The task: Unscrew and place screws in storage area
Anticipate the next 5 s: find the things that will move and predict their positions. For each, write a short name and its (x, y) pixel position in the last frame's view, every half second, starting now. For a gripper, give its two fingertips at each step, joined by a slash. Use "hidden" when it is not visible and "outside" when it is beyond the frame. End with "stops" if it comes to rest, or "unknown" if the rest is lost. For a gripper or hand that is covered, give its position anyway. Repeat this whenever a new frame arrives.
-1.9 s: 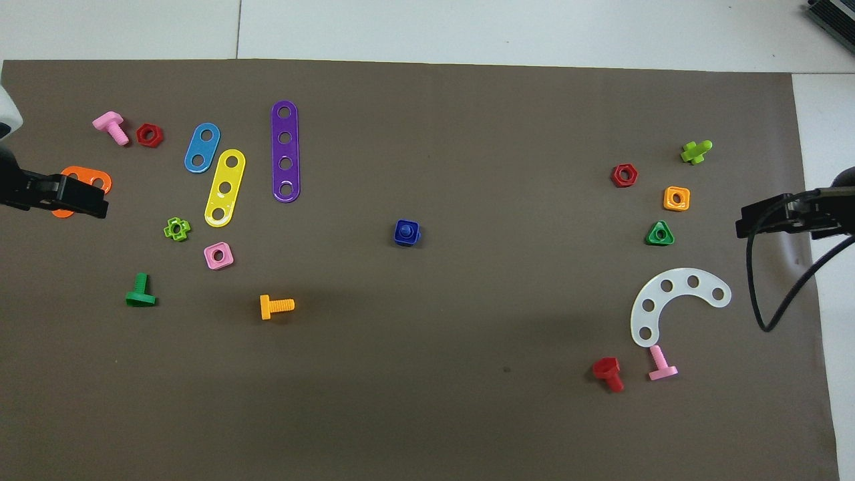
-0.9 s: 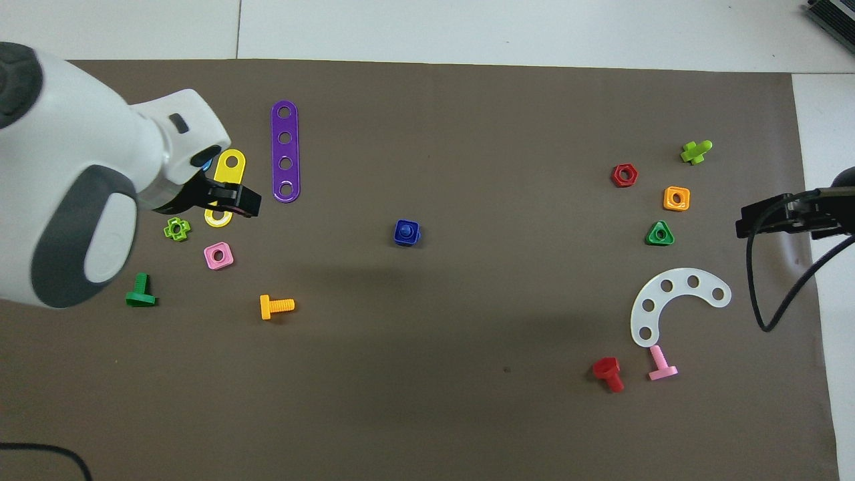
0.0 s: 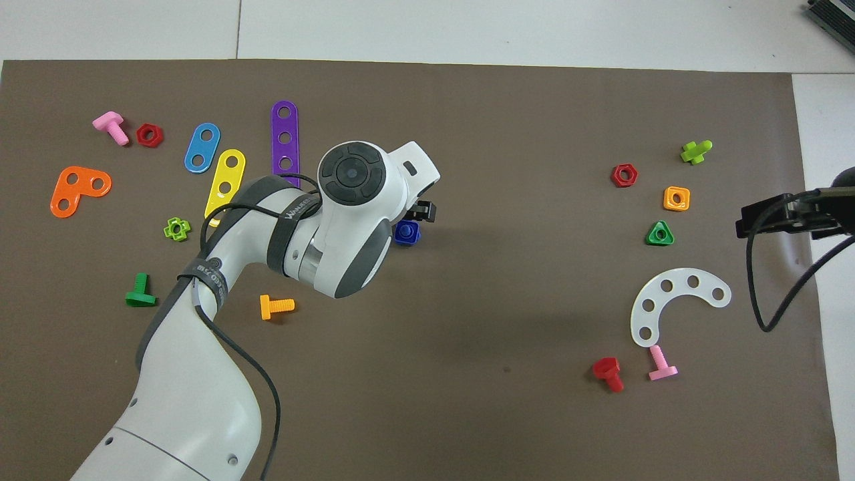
blue square nut: (406, 232) hidden hidden hidden hidden hidden (342, 187) (305, 191) (286, 225) stops
robot's left gripper: (419, 210)/(372, 204) (430, 228)/(386, 220) (429, 232)/(390, 224) (424, 231)/(393, 224) (419, 231)/(397, 226) (418, 229)/(395, 224) (396, 205)/(372, 201) (314, 188)/(291, 185) (300, 223)/(279, 219) (303, 224)/(265, 215) (249, 219)/(198, 210)
robot's right gripper: (816, 229)/(744, 228) (816, 229)/(744, 228) (816, 229)/(744, 228) (816, 229)/(744, 228) (816, 229)/(744, 228) (816, 229)/(744, 228) (816, 229)/(744, 228) (816, 229)/(744, 228) (818, 229)/(747, 228) (797, 209)/(726, 211) (637, 188)/(574, 186)

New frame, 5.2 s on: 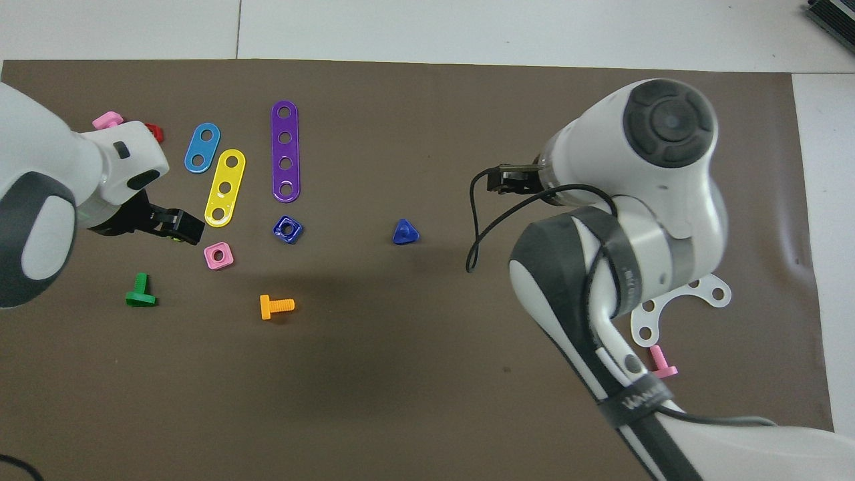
blue triangular-head screw: (405, 234) (405, 234) hidden hidden hidden hidden hidden (572, 223) (623, 241) stops
robot's left gripper: (196, 235)/(138, 225) (61, 252)/outside (57, 247)/outside (78, 244)/(8, 243) stops
robot's right gripper: (561, 189)/(504, 186) (458, 214)/(407, 215) (423, 222)/(382, 224) (421, 229)/(395, 232) (418, 227)/(394, 228) (413, 229)/(401, 230) (439, 212)/(429, 212) (615, 213)/(605, 214) (637, 237)/(627, 237) (630, 234)/(621, 234) (646, 220)/(611, 220)

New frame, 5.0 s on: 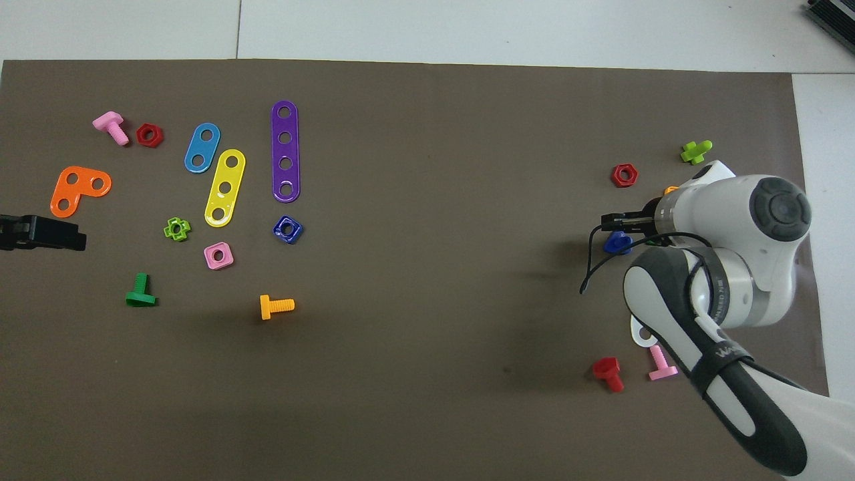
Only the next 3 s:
robot's left gripper: (80, 242)/(13, 243) (80, 242)/(13, 243) (80, 242)/(13, 243) (80, 242)/(13, 243) (79, 237)/(12, 238) (76, 228)/(8, 229) (98, 222)/(24, 222)
robot's right gripper: (643, 222)/(610, 222) (764, 200)/(702, 195) (842, 217)/(766, 211) (829, 225)/(754, 218) (824, 226)/(749, 222) stops

